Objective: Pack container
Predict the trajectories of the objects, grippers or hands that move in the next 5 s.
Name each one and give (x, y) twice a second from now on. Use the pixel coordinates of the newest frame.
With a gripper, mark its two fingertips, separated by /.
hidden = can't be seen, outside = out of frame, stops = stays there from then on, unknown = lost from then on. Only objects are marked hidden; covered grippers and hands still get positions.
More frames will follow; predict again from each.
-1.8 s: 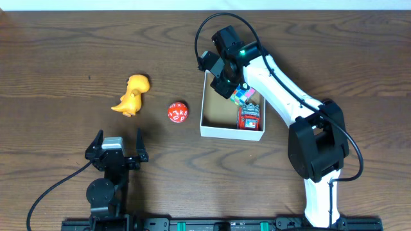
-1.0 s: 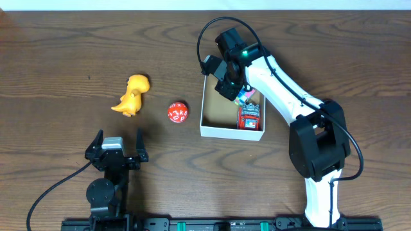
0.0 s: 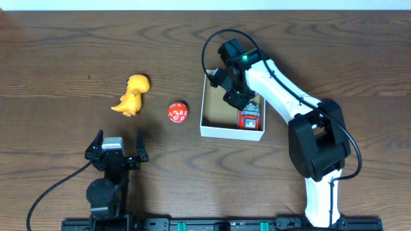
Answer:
robot's right gripper: (238, 101)/(238, 101) (229, 93)/(229, 93) (230, 88)/(230, 88) (239, 89)/(239, 89) (237, 81)/(237, 81) (239, 42)/(260, 32) (309, 72)/(345, 76) (326, 108)/(358, 119) (320, 97)/(350, 106) (318, 102)/(346, 109) (318, 106)/(337, 112)

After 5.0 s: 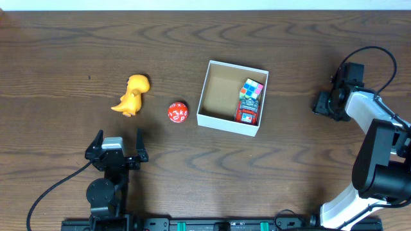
white cardboard box: (233, 98) (233, 98) (233, 98) (233, 98) (233, 98) (233, 98) (233, 98) (233, 98) (235, 96) (236, 92) (238, 90)
multicolored puzzle cube: (252, 90) (252, 90) (252, 90) (252, 90) (252, 90) (252, 90) (252, 90) (252, 90) (253, 89) (253, 84) (254, 81)
red toy truck: (247, 112) (247, 112) (247, 112) (247, 112) (247, 112) (247, 112) (247, 112) (248, 112) (249, 110) (251, 105) (253, 102)
round black cap: hidden hidden hidden hidden hidden hidden (251, 91) (252, 90) (254, 87) (255, 82) (256, 78)
robot's right gripper: (318, 106)/(337, 112) (320, 107)/(334, 111) (295, 71)/(310, 72) (249, 62)/(264, 58) (246, 80)/(260, 75) (246, 87)/(260, 82) (243, 89)/(263, 82) (243, 85)/(261, 79) (248, 80)/(263, 75) (250, 73)/(264, 68) (250, 63)/(265, 57)

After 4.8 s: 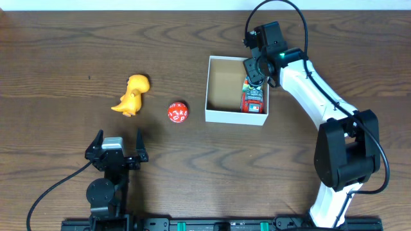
robot's left gripper: (103, 131)/(138, 130) (103, 131)/(138, 130) (103, 131)/(138, 130) (103, 131)/(138, 130) (103, 131)/(138, 130) (103, 131)/(138, 130) (99, 128)/(135, 126) (84, 91)/(123, 85) (100, 57)/(132, 51) (106, 57)/(137, 52) (128, 69)/(155, 66)
robot's right gripper: (249, 69)/(264, 63) (248, 54)/(264, 49) (299, 29)/(327, 28) (315, 29)/(350, 30) stops

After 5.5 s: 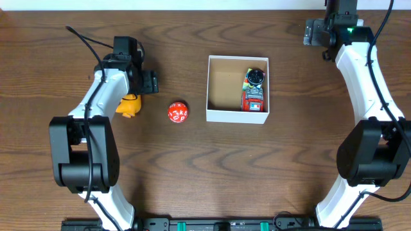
yellow toy dinosaur: (132, 97) (133, 102) (133, 107) (150, 62) (172, 27) (206, 35) (213, 54) (220, 73) (222, 87) stops
robot's left gripper: (130, 87)/(153, 85) (131, 97)/(148, 96) (138, 99)/(139, 99) (139, 63)/(139, 63) (177, 13)/(178, 13) (209, 22)/(210, 22) (220, 54)/(221, 53) (221, 62)/(222, 62) (223, 76)/(224, 76) (217, 79)/(229, 77) (212, 71)/(224, 69)

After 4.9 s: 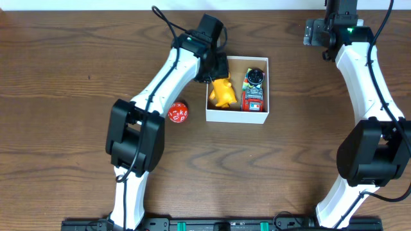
red ball with white letters: (178, 112) (178, 112) (178, 112) (176, 111) (195, 74) (214, 38) (225, 31) (226, 51) (229, 61) (233, 65) (238, 68)
robot's left gripper: (215, 76)/(227, 74) (185, 73)/(203, 70) (169, 110)/(194, 105) (167, 112)/(184, 108) (176, 98)/(178, 97) (191, 2)/(194, 2) (227, 32)/(230, 33) (224, 50)/(227, 51) (228, 58)/(231, 59) (221, 56)/(241, 70) (227, 60)/(235, 65)

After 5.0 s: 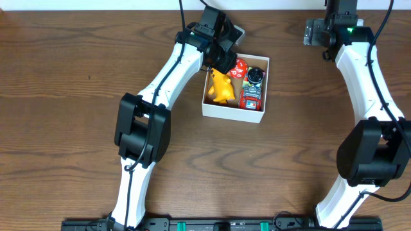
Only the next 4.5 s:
robot's left gripper: (227, 60)/(235, 65) (229, 60)/(234, 64) (229, 65)/(234, 69) (231, 65)/(236, 69) (228, 62)/(234, 66) (214, 42)/(225, 48) (103, 20)/(134, 17) (57, 35)/(88, 25) stops

